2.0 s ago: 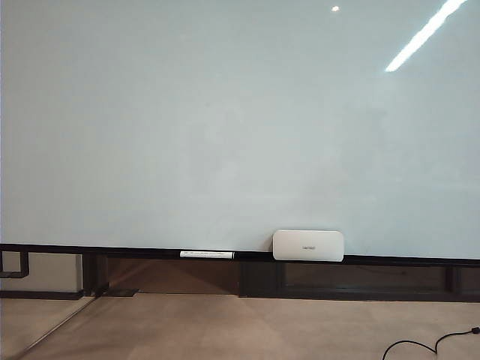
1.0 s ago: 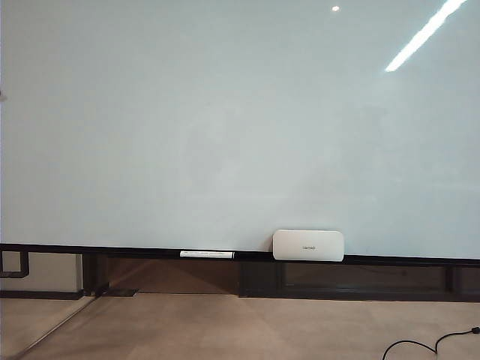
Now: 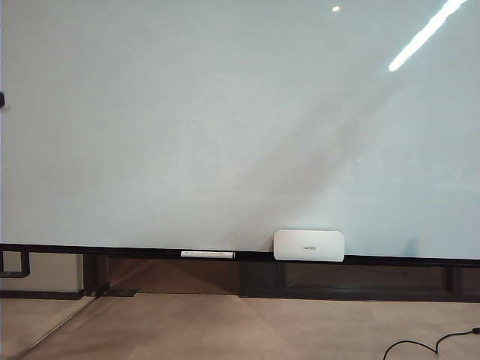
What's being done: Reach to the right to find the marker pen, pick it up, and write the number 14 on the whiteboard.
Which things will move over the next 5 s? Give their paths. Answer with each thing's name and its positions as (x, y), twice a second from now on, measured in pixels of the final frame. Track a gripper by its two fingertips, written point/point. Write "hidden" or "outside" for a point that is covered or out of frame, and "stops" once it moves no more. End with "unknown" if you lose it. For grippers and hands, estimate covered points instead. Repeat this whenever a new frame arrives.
left gripper: (3, 95)/(3, 104) outside outside outside outside outside outside outside (41, 135)/(40, 143) (49, 138)/(49, 146) (48, 138)/(47, 146)

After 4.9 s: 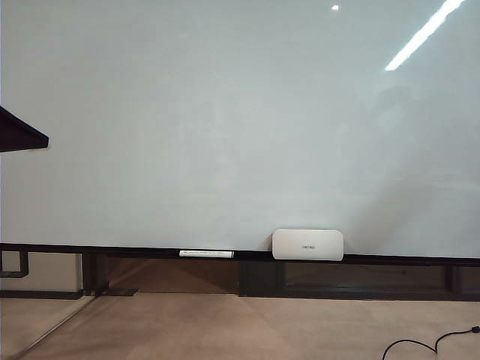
black-tipped marker pen: hidden hidden hidden hidden hidden hidden (455, 5) (323, 5) hidden hidden hidden
left gripper: (48, 138)/(47, 146) (47, 138)/(47, 145) (49, 132)/(48, 140) (49, 131)/(48, 139) (60, 113)/(59, 121) outside outside outside outside outside outside
right gripper: outside outside outside outside outside outside outside (300, 7)/(310, 11) outside (283, 1)/(294, 2) (279, 3)/(291, 5)

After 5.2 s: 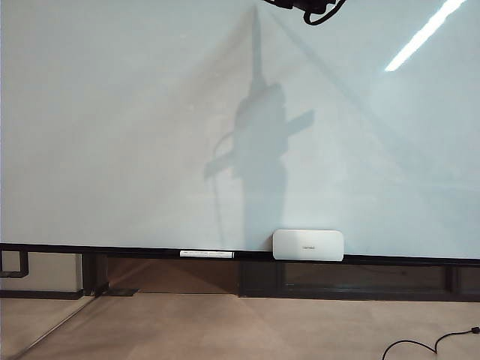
black-tipped marker pen: hidden (267, 2) (266, 3) (267, 30) (268, 57) hidden hidden hidden hidden hidden hidden
right gripper: (276, 4)/(289, 7) (271, 14)/(287, 17) (269, 16)/(285, 19) (270, 47)/(283, 49) (271, 78)/(282, 79) (274, 21)/(286, 21) (285, 17)/(296, 18) (290, 24)/(301, 25) (296, 24)/(307, 24) (297, 31)/(307, 31) (297, 47)/(308, 47)

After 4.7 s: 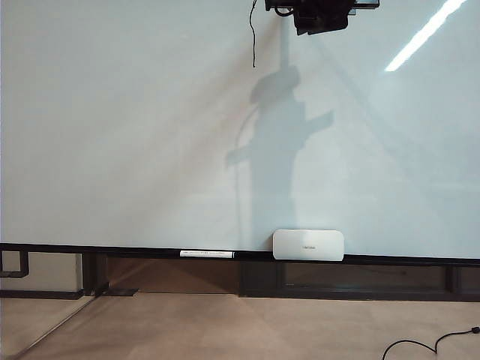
black-tipped marker pen: hidden (296, 38) (299, 41) (315, 48) (329, 19) (333, 2) (332, 6) (332, 13) (332, 26) (328, 60) (328, 79)
right gripper: (299, 34)/(309, 34) (296, 53)/(307, 53) (298, 64)/(308, 64) (311, 72)/(322, 71) (320, 43)/(331, 41) (321, 23)/(333, 21) (323, 28)/(334, 27) (325, 37)/(336, 36) (324, 50)/(335, 49) (321, 88)/(332, 87) (322, 108)/(333, 107)

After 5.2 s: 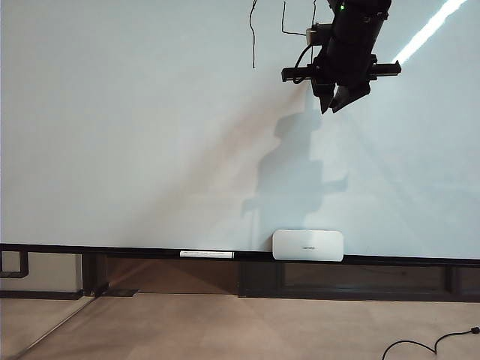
black-tipped marker pen: (328, 83) (329, 61) hidden hidden hidden hidden hidden hidden hidden hidden (465, 14)
right gripper: (323, 113)/(334, 112) (322, 89)/(333, 88) (341, 19)/(353, 19) outside outside outside outside outside outside (469, 7)/(478, 7) (462, 55)/(476, 60)

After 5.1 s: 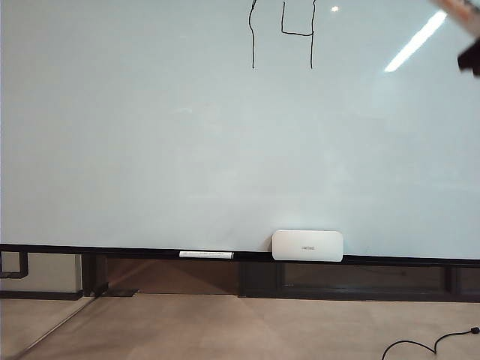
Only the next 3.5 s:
black-tipped marker pen: (465, 14) (460, 62) (471, 106) (474, 112) (474, 112) (474, 112) hidden hidden
right gripper: (460, 68)/(475, 75) (473, 128)/(478, 131) outside outside outside outside outside outside

